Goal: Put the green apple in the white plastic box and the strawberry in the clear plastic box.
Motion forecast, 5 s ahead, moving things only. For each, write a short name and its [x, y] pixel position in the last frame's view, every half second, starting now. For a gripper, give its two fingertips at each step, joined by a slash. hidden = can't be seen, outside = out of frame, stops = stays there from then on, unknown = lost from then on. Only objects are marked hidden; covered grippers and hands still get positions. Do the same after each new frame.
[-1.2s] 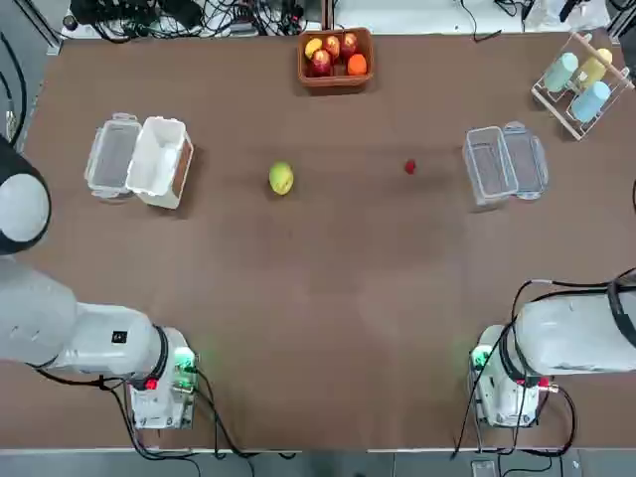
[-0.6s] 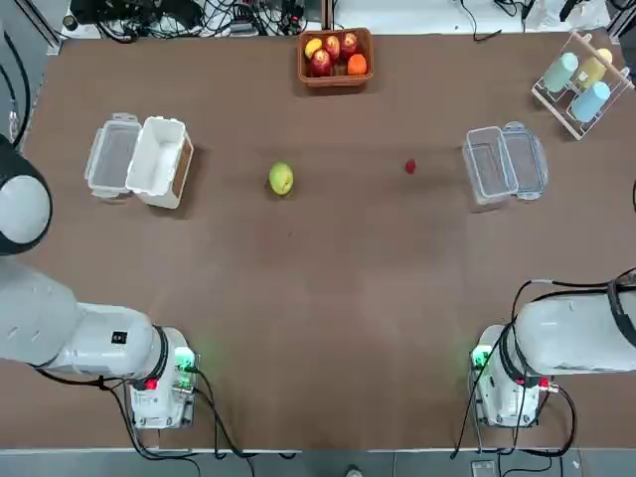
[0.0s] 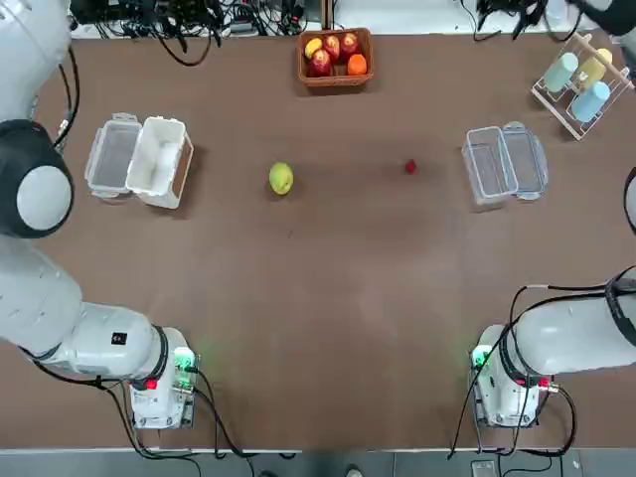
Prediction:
green apple: [281, 179] [281, 179] [281, 179] [281, 179] [283, 178] [280, 168] [248, 135] [199, 102] [183, 119] [167, 136] [156, 151]
left gripper: [185, 51]/[220, 46] [226, 94]/[257, 87] [257, 142]/[286, 133] [267, 170]/[293, 158] [272, 182]/[295, 168] [270, 179]/[292, 163] [238, 147]/[262, 130] [188, 114]/[213, 98] [171, 130]/[197, 114] [155, 146]/[181, 131] [140, 155]/[166, 140]
right gripper: [477, 31]/[514, 39] [436, 85]/[465, 100] [408, 134]/[435, 147] [398, 161]/[423, 172] [395, 172]/[418, 181] [397, 172]/[415, 179] [397, 170]/[410, 176] [401, 170]/[412, 174] [421, 158]/[431, 161] [440, 146]/[450, 148] [460, 137]/[470, 139]

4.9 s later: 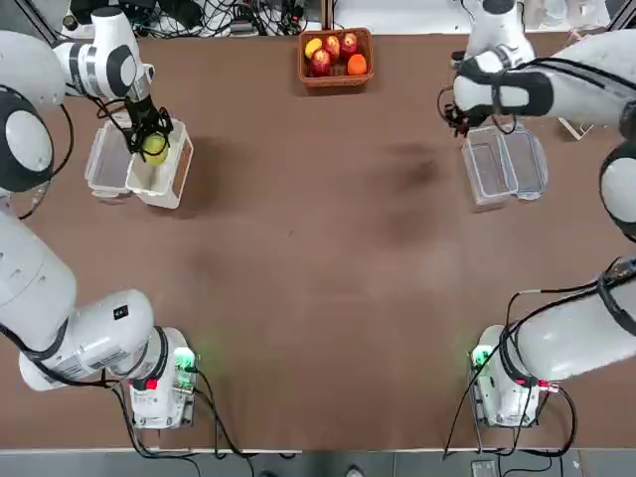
green apple: [154, 149] [165, 158] [165, 161] stops
red strawberry: hidden hidden hidden hidden [481, 164] [480, 148] stops
left gripper: [142, 159]/[168, 144] [131, 140]/[160, 125] [116, 77]/[150, 62] [102, 39]/[139, 30] outside outside outside outside outside outside outside
right gripper: [455, 136]/[465, 138] [481, 143]/[491, 144] [487, 153]/[497, 154] [488, 158]/[498, 159] [487, 158]/[501, 158] [488, 157]/[505, 156] [482, 116]/[507, 116] [476, 74]/[509, 76] [490, 45]/[526, 44] [506, 35]/[543, 30] [509, 31]/[546, 25]

